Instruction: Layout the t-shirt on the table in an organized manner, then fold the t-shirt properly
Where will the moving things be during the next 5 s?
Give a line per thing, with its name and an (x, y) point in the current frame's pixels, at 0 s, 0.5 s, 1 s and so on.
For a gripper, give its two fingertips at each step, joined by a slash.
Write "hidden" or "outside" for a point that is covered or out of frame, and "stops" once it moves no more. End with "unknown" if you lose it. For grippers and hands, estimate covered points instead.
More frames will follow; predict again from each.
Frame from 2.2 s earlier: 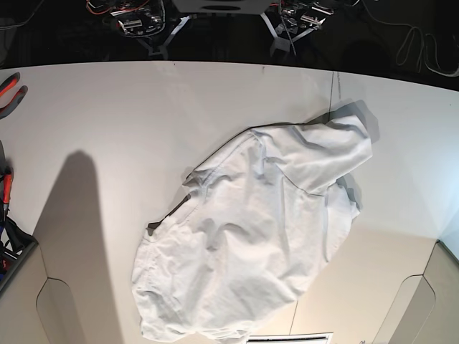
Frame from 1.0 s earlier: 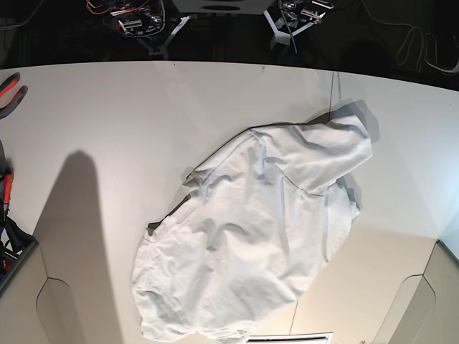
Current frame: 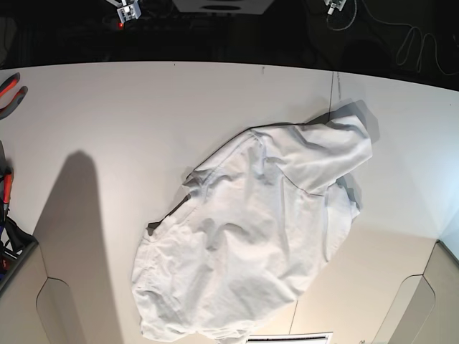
robot's left gripper: outside (365, 13)/(364, 13) (349, 90)/(349, 90) (301, 134)/(291, 124) (280, 165)/(264, 148) (291, 176)/(275, 159) (294, 173)/(277, 156) (294, 173)/(277, 155) (276, 153)/(262, 134) (260, 146)/(250, 126) (256, 136)/(245, 118)
robot's right gripper: outside (98, 33)/(97, 33) (50, 126)/(50, 126) (79, 202)/(79, 202) (104, 217)/(88, 213) (119, 278)/(101, 268) (126, 252)/(110, 241) (144, 253)/(130, 241) (140, 247)/(139, 246) (139, 249)/(138, 249) (135, 249)/(134, 248)

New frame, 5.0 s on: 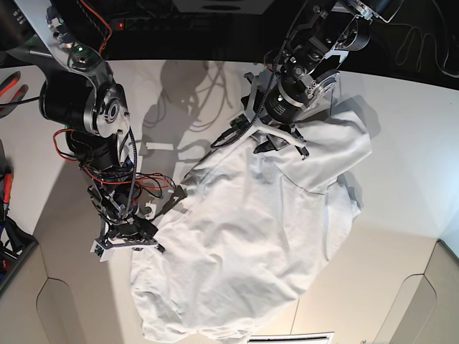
white t-shirt: (245, 228) (238, 222) (209, 209) (197, 202) (191, 197) (187, 193) (186, 191) (184, 192) (181, 193) stops
robot's left gripper: (256, 136)/(245, 118) (247, 124)/(246, 122) (174, 86)/(173, 83) (142, 115)/(134, 92) (172, 136)/(163, 115) (257, 197)/(239, 181) (332, 221)/(310, 212) (316, 187)/(298, 185) (315, 199)/(298, 198) (289, 200)/(271, 200) (273, 195)/(272, 195)
robot's right gripper: (135, 249)/(134, 248) (129, 248)/(128, 247) (78, 246)/(77, 245) (65, 259)/(53, 247) (90, 292)/(83, 286) (120, 231)/(120, 231) (153, 208)/(152, 208) (141, 147)/(140, 147) (123, 150)/(122, 150) stops

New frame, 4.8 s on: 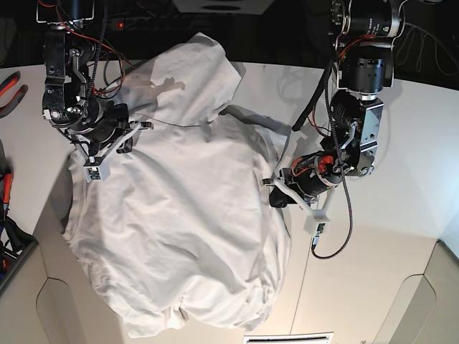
white t-shirt: (177, 195) (182, 195) (190, 198) (198, 200) (201, 200) (203, 201) stops
robot's left gripper: (274, 199)/(273, 199) (307, 193)/(306, 193) (346, 215)/(345, 215) (389, 240)/(388, 240) (369, 256)/(353, 251) (351, 211)/(336, 203) (352, 172)/(338, 164) (378, 179)/(364, 172) (382, 177)/(368, 170) stops
robot's right gripper: (123, 151)/(122, 151) (121, 151)/(120, 151) (120, 151)/(120, 151) (120, 151)/(120, 151) (120, 151)/(120, 151) (120, 151)/(120, 151) (122, 152)/(122, 152) (123, 152)/(122, 152) (120, 152)/(120, 152) (100, 198)/(92, 199) (48, 130)/(43, 130)

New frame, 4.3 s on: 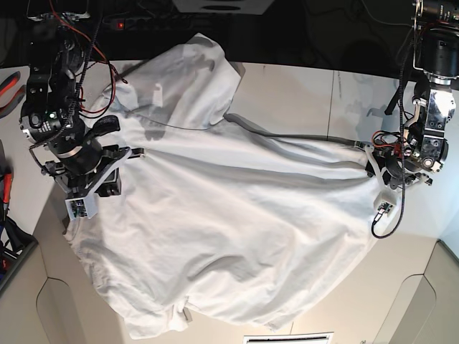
robot's left gripper: (382, 176)/(368, 170) (382, 177)/(368, 170) (382, 177)/(368, 170) (382, 178)/(367, 171) (381, 180)/(367, 173) (381, 180)/(367, 173) (381, 180)/(367, 173) (381, 180)/(367, 173) (383, 191)/(369, 185) (432, 214)/(420, 218) (406, 163)/(395, 172)
robot's right gripper: (113, 197)/(105, 198) (65, 157)/(57, 158) (42, 119)/(39, 118) (83, 96)/(77, 90) (111, 102)/(102, 94) (112, 104)/(103, 96) (100, 103)/(92, 95) (125, 107)/(117, 99) (122, 103)/(121, 103) stops

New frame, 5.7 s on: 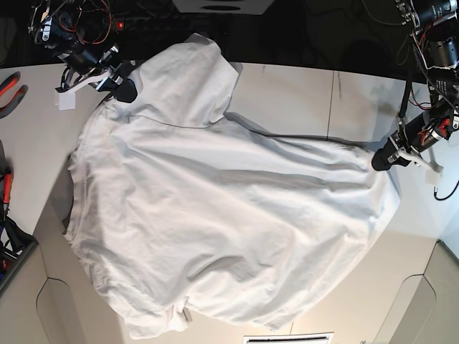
white t-shirt: (204, 200) (204, 199) (204, 186) (205, 201) (205, 216) stops
robot's left gripper: (377, 162)/(377, 163) (374, 151)/(374, 151) (379, 132)/(379, 132) (387, 141)/(386, 141) (384, 187)/(383, 187) (372, 202)/(371, 202) (388, 200)/(373, 200) (369, 169)/(353, 166) (356, 169)/(336, 164) (354, 175)/(332, 168) (361, 170)/(359, 169)
robot's right gripper: (125, 102)/(125, 102) (117, 110)/(116, 110) (100, 97)/(100, 97) (81, 123)/(81, 123) (92, 191)/(91, 191) (94, 207)/(93, 207) (93, 205)/(93, 204) stops

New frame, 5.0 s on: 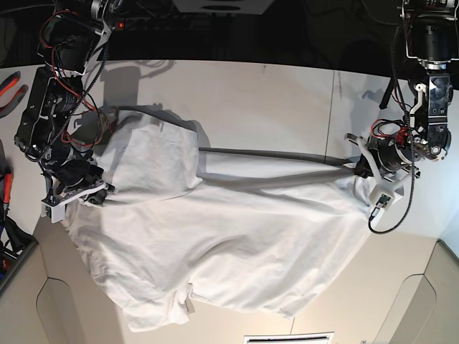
white t-shirt: (206, 219) (212, 222) (212, 223) (205, 224) (204, 225) (200, 225) (198, 223) (191, 217) (189, 219) stops
robot's left gripper: (361, 170)/(359, 169) (376, 174)/(374, 173) (374, 175)/(373, 174) (399, 181)/(397, 181) (425, 210)/(408, 204) (426, 228)/(408, 224) (366, 223)/(365, 223) (363, 204)/(363, 204) stops
robot's right gripper: (92, 202)/(92, 202) (94, 200)/(94, 200) (99, 181)/(99, 181) (80, 169)/(79, 169) (79, 169)/(79, 169) (78, 169)/(77, 169) (77, 172)/(77, 172) (72, 180)/(71, 180) (78, 188)/(77, 187) (65, 210)/(64, 210) (67, 209)/(53, 205)

